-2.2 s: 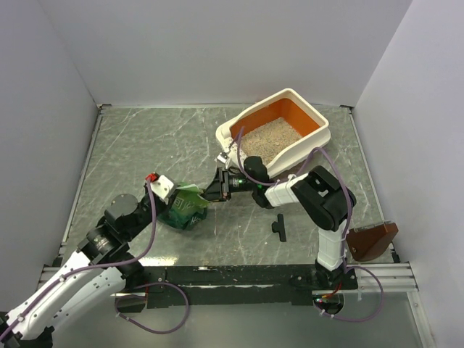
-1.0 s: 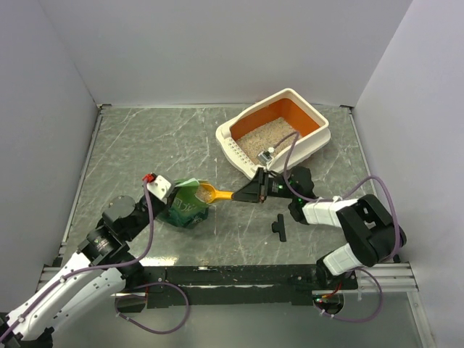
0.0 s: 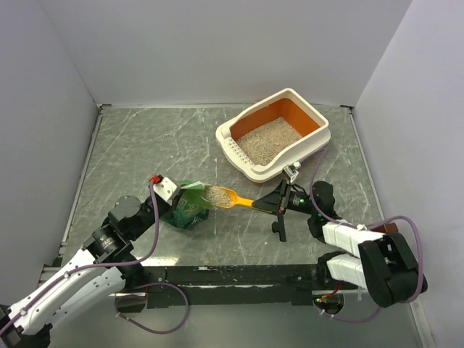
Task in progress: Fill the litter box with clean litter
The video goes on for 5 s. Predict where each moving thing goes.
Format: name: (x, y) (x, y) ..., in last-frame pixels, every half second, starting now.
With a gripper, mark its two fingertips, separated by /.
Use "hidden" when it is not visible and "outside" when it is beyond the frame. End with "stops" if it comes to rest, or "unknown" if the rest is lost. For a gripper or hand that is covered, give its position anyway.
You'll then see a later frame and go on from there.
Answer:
yellow plastic scoop: (233, 199) (236, 197) (238, 194) (244, 178) (257, 158) (272, 140) hidden hidden hidden (238, 160) (223, 190)
robot's left gripper: (187, 186)/(187, 186) (185, 185)/(185, 185) (180, 183)/(180, 183) (173, 179)/(173, 179) stops
robot's right gripper: (252, 203)/(252, 205) (257, 205)/(257, 207) (259, 200)/(259, 203) (263, 184)/(263, 186) (272, 165)/(272, 169) (281, 147)/(284, 151) (286, 131)/(291, 132) (267, 130)/(273, 126) (260, 133)/(266, 128) (248, 179)/(253, 176) (233, 189)/(238, 187)

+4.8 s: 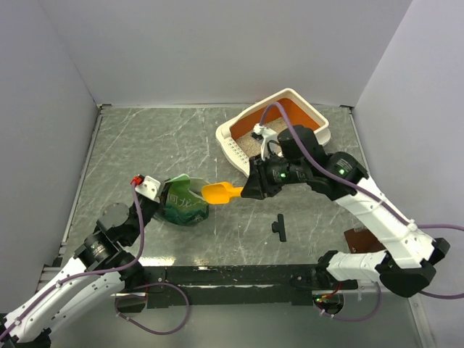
green litter bag: (186, 200) (186, 202) (186, 203) (185, 205) (180, 208) (178, 209) (180, 207) stops
yellow plastic scoop: (228, 192) (210, 186) (206, 191) (197, 198) (188, 204) (185, 205) (190, 202) (199, 200) (212, 200) (221, 201) (228, 203)
robot's left gripper: (171, 180)/(171, 180) (174, 182)/(174, 182) (178, 182)/(178, 182) (182, 184)/(182, 184) (182, 188)/(182, 188) (180, 187)/(180, 187) (180, 186)/(180, 186) (180, 185)/(180, 185) (180, 185)/(180, 185) (179, 184)/(179, 184) (175, 183)/(175, 183)
robot's right gripper: (242, 193)/(247, 191) (216, 186)/(221, 185) (212, 190)/(217, 188) (201, 199)/(206, 199) (190, 206)/(193, 207) (188, 203)/(189, 205) (194, 203)/(195, 205) (206, 200)/(207, 203) (223, 203)/(223, 205) (238, 207)/(238, 209) (248, 213)/(248, 214)

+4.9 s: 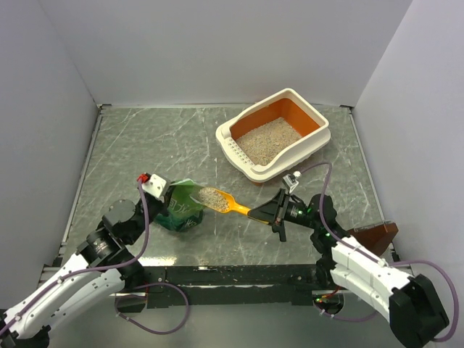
yellow plastic scoop: (228, 204) (235, 194) (244, 174) (261, 148) (274, 130) hidden hidden (240, 149) (225, 173) (211, 190) (203, 193)
robot's right gripper: (248, 212)/(248, 214) (252, 209)/(253, 212) (259, 185)/(259, 189) (269, 160)/(270, 164) (277, 141)/(281, 145) (280, 127)/(287, 128) (272, 127)/(278, 124) (249, 160)/(255, 156) (243, 191)/(247, 188) (222, 192)/(226, 190) (207, 194)/(211, 193)

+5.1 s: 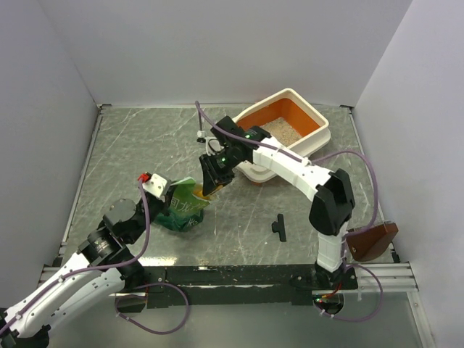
yellow plastic scoop: (202, 194) (192, 203) (187, 208) (186, 206) (194, 202) (208, 200) (215, 201) (223, 203) (231, 195) (244, 170) (265, 143)
robot's right gripper: (205, 195)/(210, 194) (192, 207)/(196, 207) (188, 210)/(190, 211) (188, 205)/(189, 207) (199, 201)/(200, 203) (216, 202)/(217, 204) (230, 208)/(230, 209) (240, 212)/(241, 214) (247, 209)/(248, 211) (257, 185)/(257, 188) (266, 157)/(268, 161)

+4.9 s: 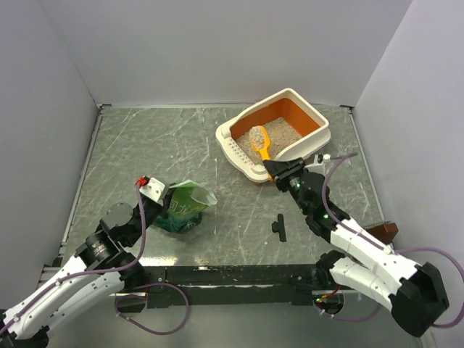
green litter bag: (183, 206) (184, 207) (187, 206) (207, 198) (209, 198) (204, 204) (204, 205) (204, 205) (203, 205) stops
yellow plastic scoop: (262, 146) (280, 129) hidden (289, 112) hidden hidden (312, 184) stops
robot's left gripper: (176, 184)/(176, 184) (174, 185)/(174, 185) (178, 185)/(178, 185) (197, 171)/(197, 171) (192, 176)/(192, 176) (187, 184)/(187, 184) (186, 184)/(186, 184) (186, 183)/(186, 183) (185, 183)/(185, 183) (184, 184)/(184, 184) (183, 186)/(183, 186)
robot's right gripper: (265, 161)/(267, 164) (276, 141)/(281, 144) (279, 134)/(286, 134) (288, 126)/(294, 123) (306, 129)/(314, 128) (312, 184)/(319, 185) (307, 196)/(312, 199) (300, 199)/(307, 202) (279, 167)/(295, 167) (246, 196)/(250, 181) (231, 199)/(230, 182)

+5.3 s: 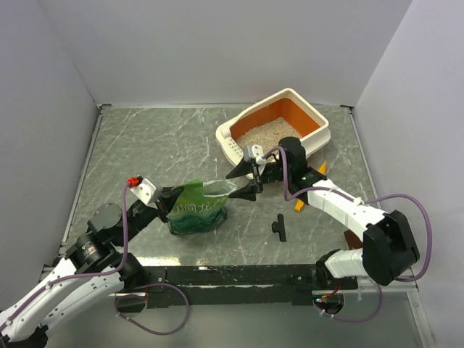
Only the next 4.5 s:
green litter bag: (199, 207) (198, 207) (202, 208) (219, 211) (232, 212) (231, 206) (231, 208) (230, 211) (229, 216) (228, 224)
robot's left gripper: (183, 187)/(183, 187) (181, 187)/(181, 187) (186, 189)/(186, 189) (221, 185)/(223, 188) (214, 193)/(220, 207) (207, 187)/(214, 197) (214, 197)/(217, 206) (218, 200)/(218, 200) (210, 205)/(210, 205) (206, 224)/(206, 224)
robot's right gripper: (228, 196)/(225, 178) (221, 195)/(219, 183) (225, 189)/(225, 189) (255, 197)/(255, 197) (259, 200)/(259, 200) (259, 202)/(259, 202) (258, 203)/(258, 203) (257, 209)/(257, 209) (256, 220)/(256, 220) (257, 238)/(257, 238)

